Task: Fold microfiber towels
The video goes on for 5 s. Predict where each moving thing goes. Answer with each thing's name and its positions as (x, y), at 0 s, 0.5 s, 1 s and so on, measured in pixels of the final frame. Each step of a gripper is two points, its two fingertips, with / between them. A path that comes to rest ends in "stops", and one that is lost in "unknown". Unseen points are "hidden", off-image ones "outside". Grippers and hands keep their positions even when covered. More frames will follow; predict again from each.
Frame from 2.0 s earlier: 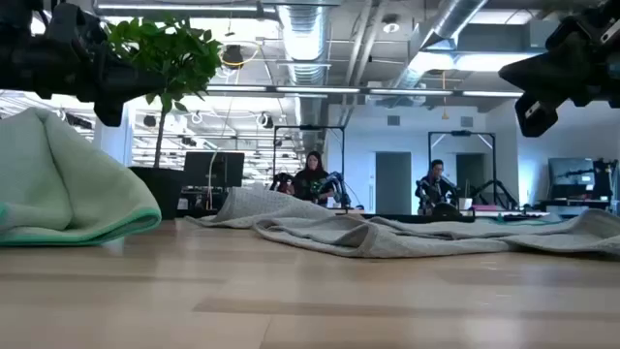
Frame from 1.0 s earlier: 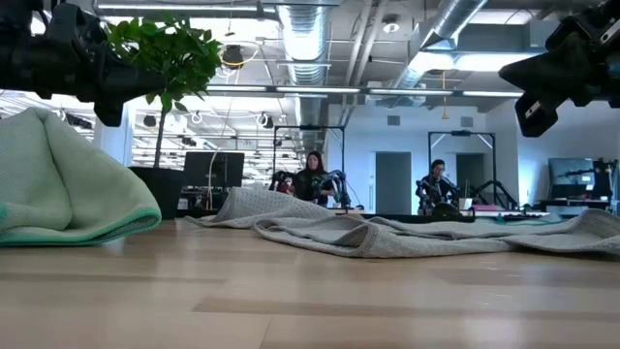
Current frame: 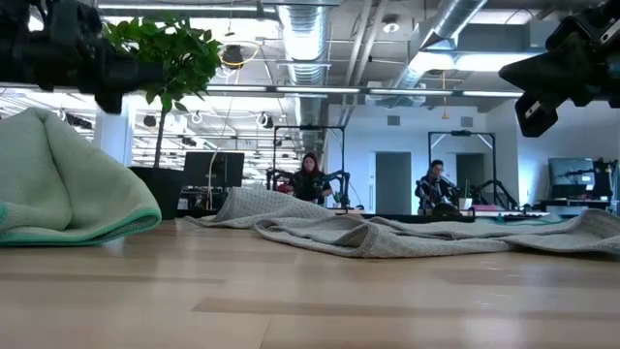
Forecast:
gray waffle-weave towel: (273, 209) (273, 209) (273, 209) (273, 209) (273, 209) (273, 209) (273, 209) (273, 209) (273, 201) (278, 184) (290, 173)
robot's left gripper: (168, 72)/(168, 72) (180, 24)/(180, 24) (181, 52)/(181, 52) (175, 112)/(180, 107) (193, 181)/(203, 179) (202, 224)/(211, 227) (209, 223)/(216, 226) (209, 233)/(210, 234) (231, 178)/(231, 178) (289, 98)/(289, 98) (296, 84)/(296, 84)
robot's right gripper: (502, 71)/(499, 75) (502, 71)/(499, 75) (502, 71)/(499, 75) (502, 71)/(499, 75) (501, 72)/(498, 76) (501, 72)/(498, 76) (501, 72)/(498, 76) (501, 72)/(498, 76) (501, 71)/(499, 76) (492, 66)/(491, 69) (454, 58)/(454, 59)

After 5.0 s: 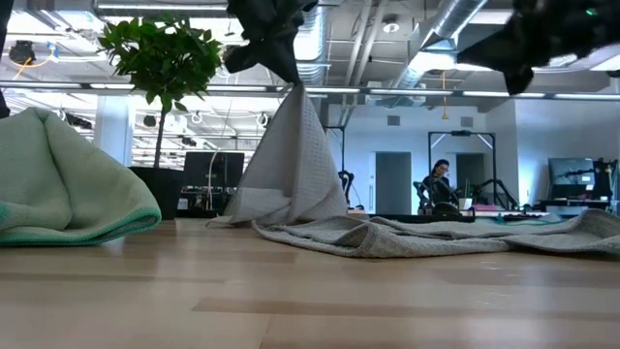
gray waffle-weave towel: (290, 173) (292, 166) (293, 163) (293, 161) (293, 160) (294, 160) (295, 158) (289, 154) (293, 154) (296, 157) (298, 158)
robot's left gripper: (296, 84)/(296, 84) (303, 66)/(303, 65) (297, 66)/(297, 66) (298, 62)/(298, 62) (298, 56)/(298, 56) (299, 55)/(299, 55) (303, 49)/(303, 49) (308, 20)/(308, 20) (299, 21)/(299, 21) (299, 22)/(299, 22) (299, 15)/(299, 15)
robot's right gripper: (454, 58)/(454, 59) (372, 43)/(376, 50) (307, 42)/(320, 55) (302, 56)/(316, 65) (306, 65)/(319, 73) (303, 63)/(315, 72) (303, 60)/(313, 68) (306, 67)/(315, 74) (306, 76)/(314, 83) (300, 66)/(307, 73) (305, 68)/(312, 75)

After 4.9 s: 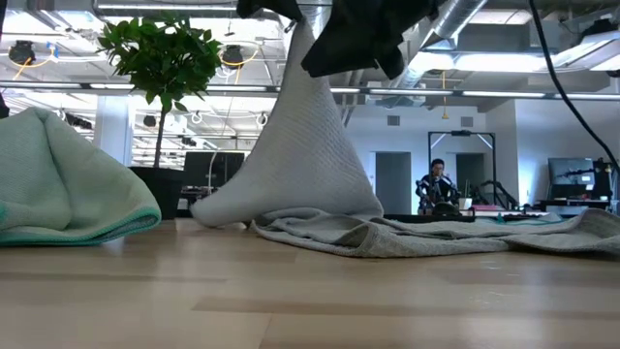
gray waffle-weave towel: (298, 160) (296, 152) (275, 148) (275, 152) (277, 152) (277, 152) (277, 152) (279, 150) (284, 148) (312, 150) (302, 147)
robot's left gripper: (299, 19)/(299, 19) outside outside (280, 8)/(280, 8) (268, 9)/(268, 9) (289, 0)/(289, 0) outside (294, 1)/(294, 1) outside (245, 20)/(245, 20) (216, 21)/(216, 21)
robot's right gripper: (303, 66)/(311, 74) (325, 113)/(333, 114) (330, 119)/(337, 118) (317, 56)/(323, 60) (313, 47)/(319, 53) (294, 55)/(299, 61) (228, 105)/(234, 102) (190, 112)/(196, 107) (247, 159)/(253, 154) (321, 168)/(322, 162) (355, 171)/(353, 164)

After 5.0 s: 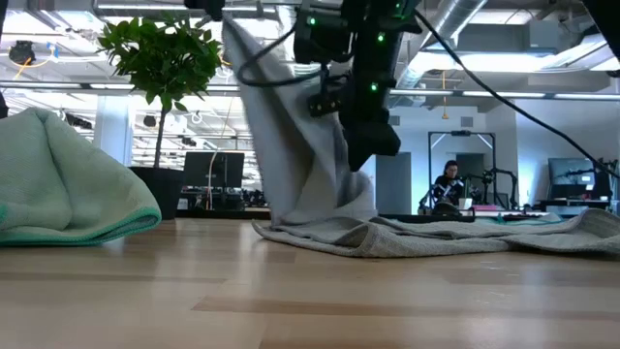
gray waffle-weave towel: (302, 147) (280, 160) (281, 162) (281, 163) (281, 163) (279, 163) (277, 163) (276, 163) (275, 164) (275, 164) (281, 164)
robot's left gripper: (216, 21)/(216, 21) (215, 45)/(215, 45) (223, 48)/(223, 48) stops
robot's right gripper: (355, 171)/(353, 164) (357, 160)/(356, 154) (330, 127)/(332, 128) (310, 170)/(317, 171) (319, 189)/(328, 190) (314, 211)/(322, 211) (311, 217)/(320, 217) (305, 215)/(315, 216) (309, 221)/(319, 221) (308, 216)/(317, 216) (322, 219)/(323, 219)

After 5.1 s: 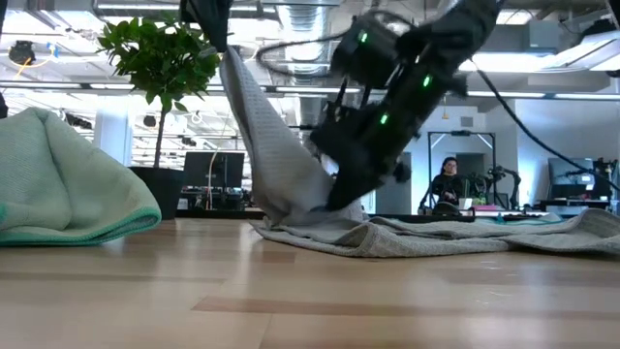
gray waffle-weave towel: (283, 164) (306, 150) (329, 136) (329, 126) (354, 115) (361, 129) (337, 163) (300, 191) stops
robot's left gripper: (221, 53)/(221, 53) (220, 64)/(220, 64) (228, 52)/(228, 52) (243, 34)/(243, 34) (267, 20)/(267, 20) (245, 29)/(245, 29) (195, 51)/(195, 51) (165, 89)/(165, 89) (172, 88)/(172, 88) stops
robot's right gripper: (331, 206)/(331, 206) (369, 130)/(369, 130) (414, 88)/(414, 88) (421, 58)/(421, 58) (428, 37)/(428, 37) (452, 56)/(452, 56) (497, 77)/(497, 77) (515, 99)/(515, 100) (512, 106)/(500, 112) (534, 202)/(503, 199) (526, 228)/(497, 223)

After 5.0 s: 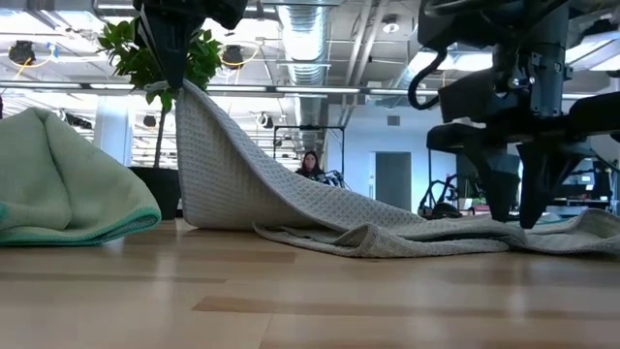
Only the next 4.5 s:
gray waffle-weave towel: (302, 191) (302, 191) (302, 191) (302, 191) (302, 191) (303, 191) (306, 189) (312, 187) (321, 197) (316, 207)
robot's left gripper: (174, 88)/(174, 88) (175, 88)/(175, 88) (175, 87)/(175, 87) (174, 88)/(174, 88) (174, 88)/(174, 88) (175, 89)/(175, 89) (178, 95)/(178, 95) (188, 113)/(188, 113) (212, 142)/(212, 142) (222, 143)/(224, 143)
robot's right gripper: (526, 228)/(497, 223) (497, 234)/(474, 230) (493, 225)/(491, 224) (494, 224)/(478, 223) (491, 236)/(461, 232) (481, 234)/(479, 234) (477, 194)/(477, 194) (439, 178)/(439, 178) (430, 179)/(430, 179) (428, 181)/(427, 180)

